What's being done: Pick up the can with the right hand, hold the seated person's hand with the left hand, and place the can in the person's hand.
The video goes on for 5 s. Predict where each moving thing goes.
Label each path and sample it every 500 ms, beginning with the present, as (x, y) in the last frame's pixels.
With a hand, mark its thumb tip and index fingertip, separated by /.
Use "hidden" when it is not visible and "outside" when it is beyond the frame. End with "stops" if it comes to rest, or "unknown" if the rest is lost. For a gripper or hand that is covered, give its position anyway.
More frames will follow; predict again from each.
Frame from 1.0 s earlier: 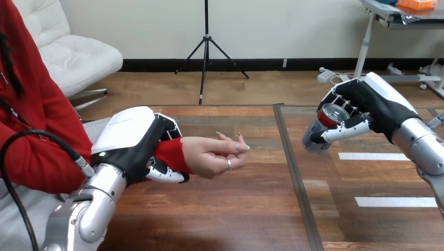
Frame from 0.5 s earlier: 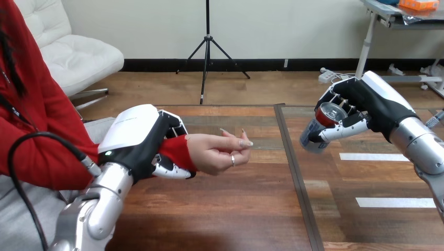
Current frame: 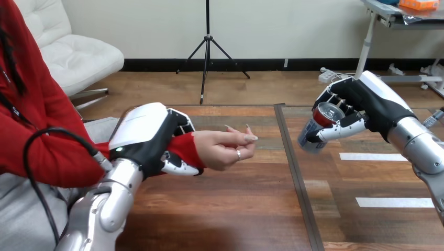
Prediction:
silver and red drink can: (321, 128) (317, 125) (314, 122) (309, 118) (304, 116) (302, 114) (299, 113) (295, 114) (292, 114) (288, 114) (281, 116)
left robot hand: (201, 171)/(192, 139) (207, 170)/(199, 137) (213, 169)/(206, 135) (217, 168)/(211, 135) (218, 170)/(212, 136) (218, 170)/(212, 136) stops
right robot hand: (307, 137)/(314, 110) (304, 135)/(310, 108) (300, 132)/(307, 105) (296, 129)/(301, 102) (291, 126)/(297, 99) (289, 124)/(295, 97) (286, 124)/(291, 96) (281, 125)/(287, 97) (278, 125)/(284, 98) (274, 125)/(280, 98) (268, 128)/(273, 100)
person's hand: (255, 138)/(249, 128) (261, 137)/(255, 128) (267, 137)/(261, 128) (271, 139)/(266, 130) (272, 141)/(266, 132) (272, 141)/(266, 131) (271, 138)/(266, 130) (270, 135)/(265, 130) (268, 130)/(272, 136) (266, 121)/(285, 146) (255, 106)/(290, 145)

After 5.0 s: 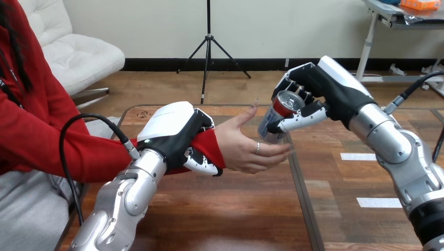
silver and red drink can: (281, 116) (278, 116) (275, 116) (271, 116) (269, 115) (268, 113) (268, 112) (267, 114) (267, 117) (263, 135) (240, 158)
left robot hand: (220, 173)/(213, 136) (221, 173)/(214, 135) (222, 173)/(215, 135) (223, 173)/(215, 136) (223, 173)/(215, 136) (224, 173)/(216, 136) (224, 173)/(216, 136) (223, 175)/(216, 136) (236, 173)/(226, 123) (258, 162)/(243, 113) (263, 160)/(244, 109)
right robot hand: (268, 128)/(273, 100) (265, 128)/(270, 100) (262, 128)/(266, 100) (258, 128)/(262, 99) (257, 127)/(261, 98) (256, 125)/(259, 97) (255, 125)/(259, 96) (255, 127)/(258, 98) (249, 122)/(255, 95) (245, 111)/(251, 91) (245, 99)/(248, 85)
person's hand: (255, 106)/(290, 145) (254, 105)/(289, 143) (254, 105)/(286, 140) (255, 106)/(281, 136) (255, 106)/(280, 134) (253, 106)/(280, 132) (253, 106)/(280, 132) (253, 107)/(279, 133) (252, 110)/(278, 135) (247, 124)/(268, 151) (233, 146)/(242, 175)

